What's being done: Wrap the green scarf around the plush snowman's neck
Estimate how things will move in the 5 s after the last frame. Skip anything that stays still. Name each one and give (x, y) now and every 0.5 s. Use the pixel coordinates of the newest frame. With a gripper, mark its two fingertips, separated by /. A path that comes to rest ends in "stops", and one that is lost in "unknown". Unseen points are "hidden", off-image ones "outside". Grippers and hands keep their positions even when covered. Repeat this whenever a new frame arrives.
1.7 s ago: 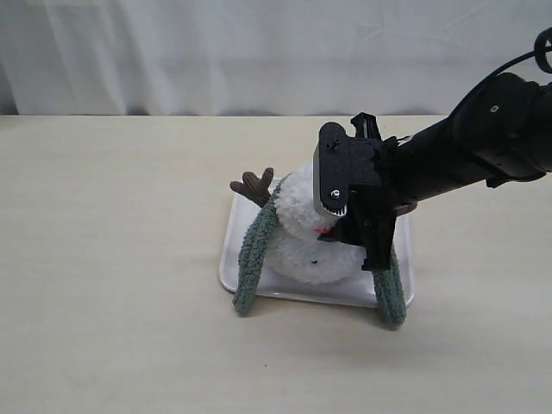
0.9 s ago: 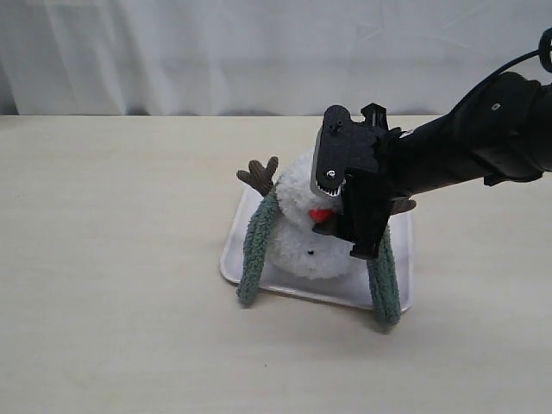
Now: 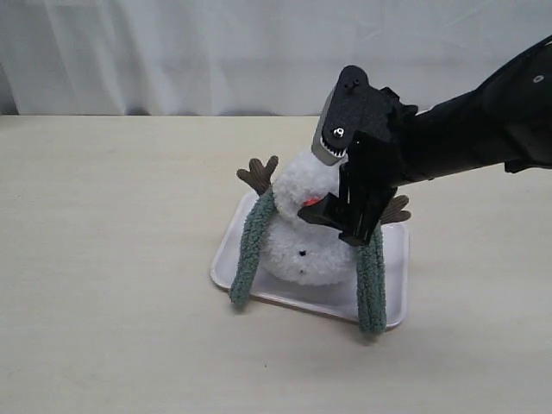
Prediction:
green fleece scarf: (310, 254) (310, 254) (310, 254) (310, 254) (310, 254) (311, 253) (312, 253) (314, 248) (308, 246) (300, 252) (299, 254)
robot's right gripper: (303, 214)/(323, 148) (293, 167)/(330, 104) (302, 167)/(314, 151) (302, 165)/(314, 151) (367, 192)/(375, 187) (367, 283)/(406, 268) (365, 297)/(396, 289) (378, 288)/(381, 287) (355, 269)/(358, 269) (295, 271)/(298, 272) (289, 291)/(303, 291)

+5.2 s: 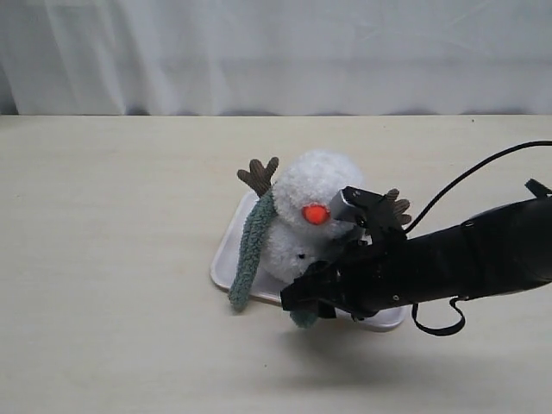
white plush snowman: (316, 220) (316, 221) (316, 221) (316, 221) (316, 221) (316, 221) (314, 223) (308, 227) (306, 229) stops
green fleece scarf: (300, 254) (302, 255) (305, 255) (308, 254) (308, 254) (308, 254) (309, 256) (312, 260) stops
white rectangular tray: (313, 258) (313, 258) (313, 258) (313, 258) (313, 258) (313, 258) (311, 261) (306, 268) (304, 272) stops
robot's right gripper: (283, 300)/(311, 298) (299, 377)/(329, 370) (246, 359)/(264, 348) (358, 254)/(385, 247) (413, 281)/(442, 281) (395, 268)/(422, 269) (392, 270)/(414, 270) (392, 245)/(395, 245) (393, 232)/(396, 232) (405, 198)/(424, 195) (326, 236)/(358, 220)

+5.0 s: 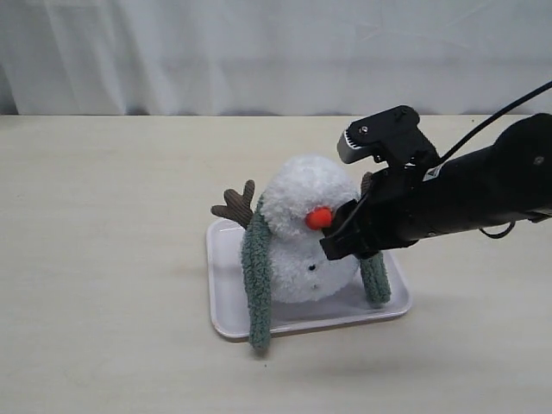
green fleece scarf: (313, 262) (315, 263) (315, 263) (315, 263) (318, 264) (308, 271) (302, 271) (298, 268) (298, 265) (298, 262) (297, 258)
robot's right gripper: (326, 236)/(358, 220) (362, 258)/(393, 238) (362, 286)/(392, 266) (362, 283)/(373, 275) (382, 273)/(385, 272) (329, 302)/(332, 300) (312, 308)/(315, 307) (287, 355)/(322, 336) (244, 372)/(279, 351) (235, 326)/(275, 304) (214, 330)/(254, 310)

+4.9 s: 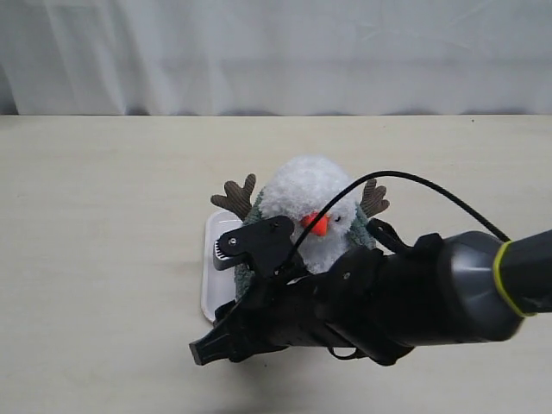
white plush snowman: (303, 229) (303, 229) (302, 235) (303, 240) (307, 242) (311, 244) (315, 246) (321, 247) (325, 249) stops
green fleece scarf: (298, 259) (293, 256) (308, 264) (323, 272) (327, 273) (329, 275) (332, 277) (340, 279) (346, 280) (352, 281) (351, 280)
white rectangular tray: (298, 267) (298, 267) (298, 268) (301, 271) (303, 273) (303, 273) (303, 273) (308, 279) (312, 284) (317, 288) (317, 288)
robot's right gripper: (220, 331)/(260, 311) (230, 328)/(241, 321) (216, 335)/(219, 330) (351, 332)/(353, 328) (350, 338)/(368, 303) (268, 167)/(271, 164) (274, 202)/(277, 200) (272, 220)/(275, 218) (275, 205)/(278, 202) (307, 215)/(323, 201) (342, 188)/(401, 153)

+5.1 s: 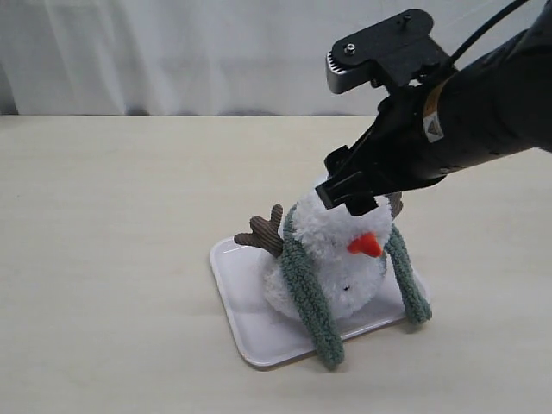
white plush snowman: (329, 251) (328, 249) (325, 249) (318, 234) (311, 218) (308, 212) stops
green fleece scarf: (351, 280) (351, 276) (349, 276) (336, 261) (323, 247) (318, 241) stops
white rectangular tray: (317, 288) (317, 288) (317, 288) (313, 272) (308, 256) (306, 250) stops
robot's right gripper: (332, 189)/(397, 153) (315, 213)/(373, 184) (315, 214)/(346, 198) (301, 154)/(328, 154) (290, 158)/(342, 157) (339, 109)/(391, 102) (470, 65)/(474, 65) outside outside stops

